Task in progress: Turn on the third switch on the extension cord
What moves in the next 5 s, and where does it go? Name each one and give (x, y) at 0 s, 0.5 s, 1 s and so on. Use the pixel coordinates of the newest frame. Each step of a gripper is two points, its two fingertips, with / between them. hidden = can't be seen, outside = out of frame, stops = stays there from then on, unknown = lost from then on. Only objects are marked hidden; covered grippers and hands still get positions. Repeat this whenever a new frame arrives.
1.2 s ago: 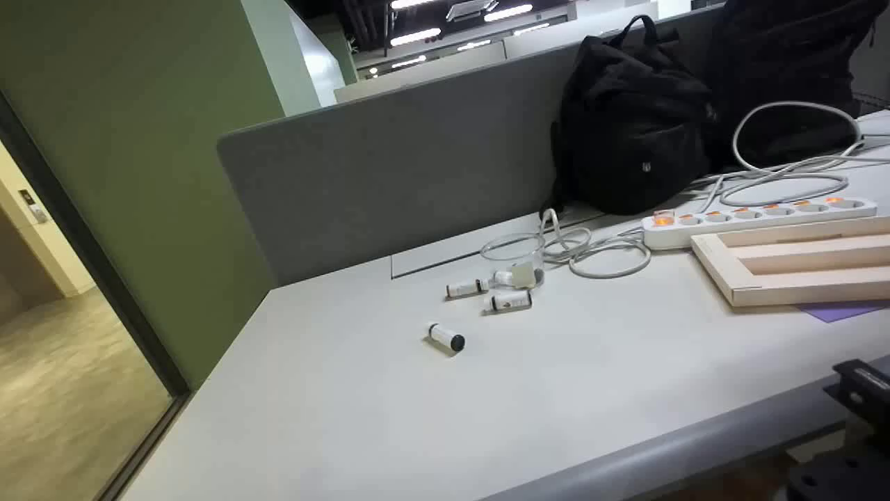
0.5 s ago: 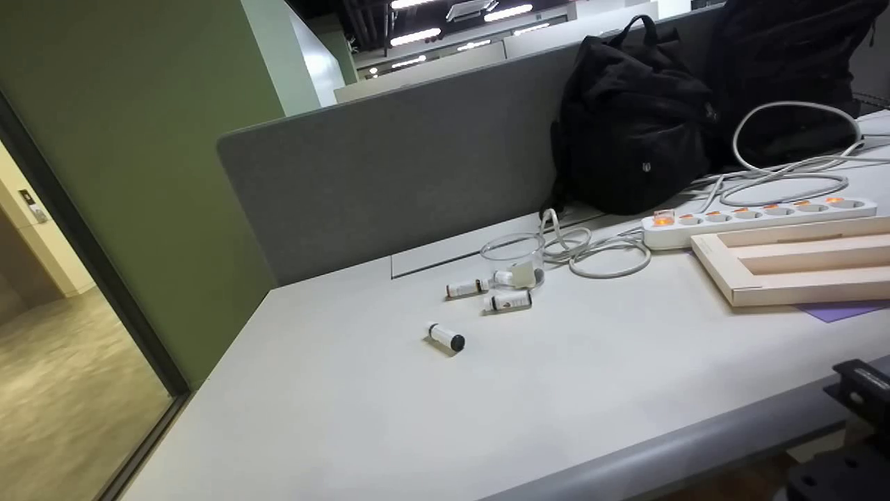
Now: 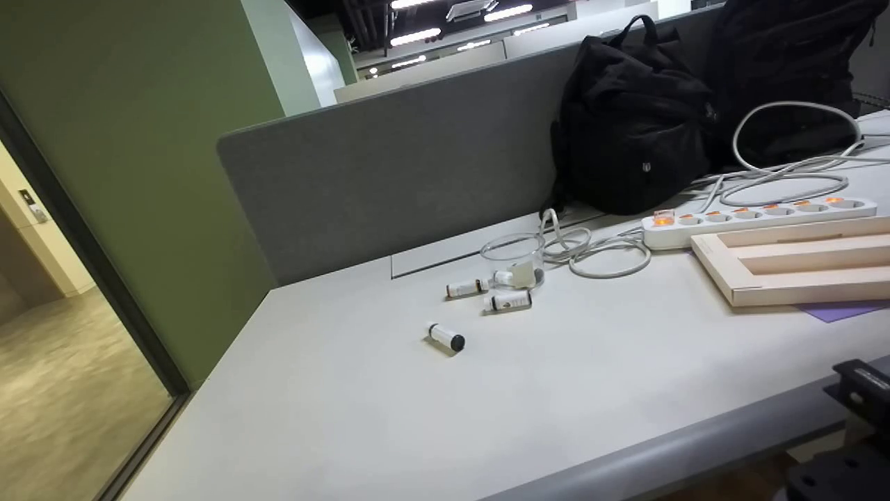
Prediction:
black robot gripper: outside outside outside (767, 120)/(775, 120) (772, 126)/(780, 126) (763, 155)/(771, 155) (760, 185)/(767, 185) (767, 192)/(775, 192) (774, 194)/(782, 194) (775, 197)/(783, 197) (772, 202)/(780, 202)

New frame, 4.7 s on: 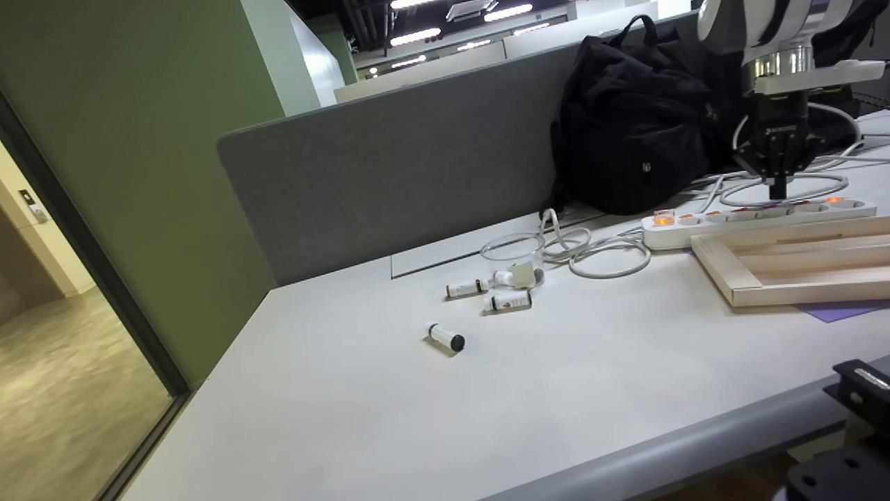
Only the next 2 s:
black robot gripper: (773, 199)/(782, 199) (771, 206)/(779, 206) (767, 184)/(776, 184) (764, 160)/(772, 160) (761, 136)/(769, 136)

